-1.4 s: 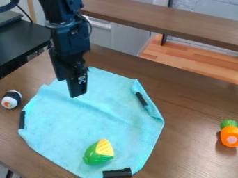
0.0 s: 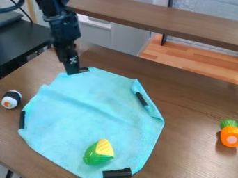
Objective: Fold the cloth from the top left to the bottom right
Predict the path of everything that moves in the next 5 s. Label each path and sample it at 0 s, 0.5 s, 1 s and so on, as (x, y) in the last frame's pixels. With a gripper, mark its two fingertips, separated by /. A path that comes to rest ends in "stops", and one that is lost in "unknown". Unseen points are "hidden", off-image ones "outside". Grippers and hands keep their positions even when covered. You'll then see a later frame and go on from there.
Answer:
light blue cloth: (91, 120) (91, 120) (91, 120) (91, 120) (91, 120) (91, 120) (91, 120) (91, 118) (92, 124) (93, 130) (95, 135)
black robot gripper: (74, 74)/(63, 61) (74, 73)/(64, 61) (75, 72)/(65, 61) (76, 72)/(67, 61) (81, 75)/(72, 65) (82, 76)/(77, 70) (83, 75)/(80, 72) (87, 71)/(84, 68) (90, 86)/(88, 82) (94, 108)/(91, 103) (102, 135)/(98, 127)

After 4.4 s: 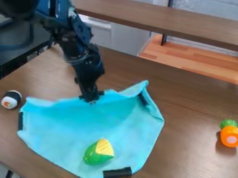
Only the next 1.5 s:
light blue cloth: (93, 130) (95, 134) (95, 139) (95, 143)
black robot gripper: (92, 102)/(90, 98) (101, 130)/(97, 122) (106, 160)/(99, 146) (108, 169)/(101, 157)

